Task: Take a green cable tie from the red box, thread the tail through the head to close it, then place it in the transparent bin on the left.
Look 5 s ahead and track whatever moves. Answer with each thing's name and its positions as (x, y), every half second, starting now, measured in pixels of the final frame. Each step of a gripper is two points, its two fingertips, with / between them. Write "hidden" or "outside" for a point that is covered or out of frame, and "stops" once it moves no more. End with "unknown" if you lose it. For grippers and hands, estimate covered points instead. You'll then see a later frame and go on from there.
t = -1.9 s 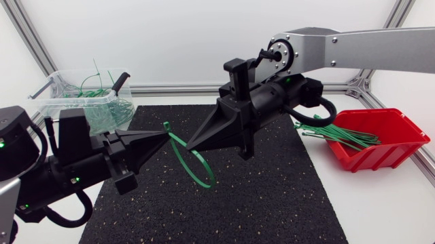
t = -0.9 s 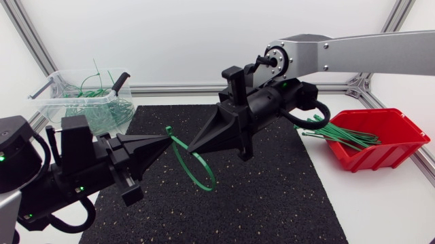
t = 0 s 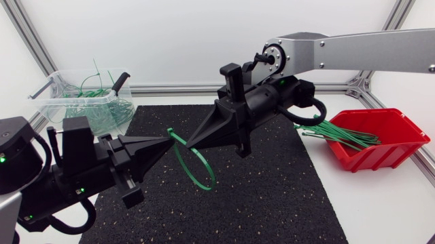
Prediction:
green cable tie: (192, 159) (193, 160) (194, 163) (190, 148) (189, 148) (188, 149) (188, 150) (188, 150) (189, 150) stops
robot's left gripper: (175, 141)/(175, 141) (175, 141)/(175, 141) (175, 147)/(175, 147) (171, 136)/(171, 136) (169, 131)/(169, 131) (169, 132)/(169, 132) (169, 132)/(169, 132) (170, 132)/(170, 132) (167, 128)/(167, 128) (171, 130)/(171, 130) (174, 132)/(174, 132)
robot's right gripper: (185, 149)/(185, 149) (185, 149)/(185, 149) (187, 150)/(187, 150) (183, 130)/(183, 130) (178, 129)/(178, 129) (178, 131)/(178, 131) (178, 132)/(178, 132) (178, 132)/(178, 132) (179, 132)/(179, 132) stops

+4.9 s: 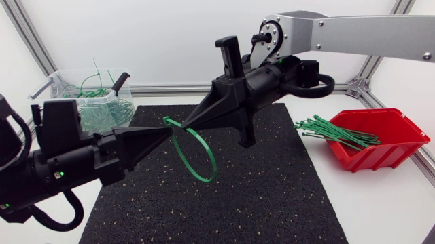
green cable tie: (192, 150) (196, 154) (195, 161) (190, 163) (186, 166) (186, 182) (188, 188) (192, 191) (186, 183) (146, 146) (148, 153)
robot's left gripper: (173, 132)/(173, 132) (187, 145)/(187, 145) (181, 143)/(181, 143) (177, 146)/(177, 146) (176, 147)/(176, 147) (179, 167)/(179, 167) (181, 169)/(181, 169) (184, 171)/(184, 171) (186, 179)/(186, 179) (117, 112)/(120, 113) (99, 88)/(103, 89)
robot's right gripper: (181, 129)/(181, 129) (178, 133)/(178, 133) (175, 139)/(175, 139) (171, 146)/(171, 146) (169, 140)/(178, 155) (178, 126)/(186, 142) (168, 150)/(176, 161) (172, 157)/(173, 158) (172, 156)/(172, 156) (185, 140)/(204, 147) (186, 149)/(215, 150)

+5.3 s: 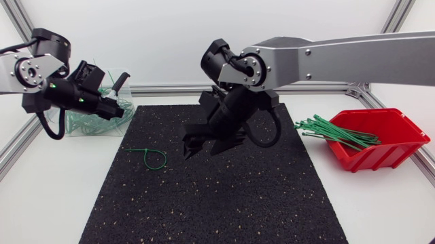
green cable tie: (150, 157) (150, 157) (150, 157) (144, 149) (80, 73) (72, 89) (77, 110) stops
robot's left gripper: (118, 111)/(123, 112) (145, 155)/(150, 157) (142, 158)/(148, 159) (143, 159)/(143, 159) (72, 57)/(73, 57) (73, 83)/(75, 83) (47, 67)/(76, 62) (56, 74)/(91, 73) (63, 99)/(98, 102) (54, 117)/(91, 120) (48, 132)/(87, 134)
robot's right gripper: (180, 159)/(210, 155) (183, 164)/(212, 159) (186, 167)/(215, 162) (188, 162)/(217, 157) (188, 162)/(217, 157) (188, 163)/(217, 158) (193, 155)/(223, 150) (264, 126)/(295, 124) (321, 136)/(355, 136) (345, 144)/(384, 144) (344, 146)/(384, 145)

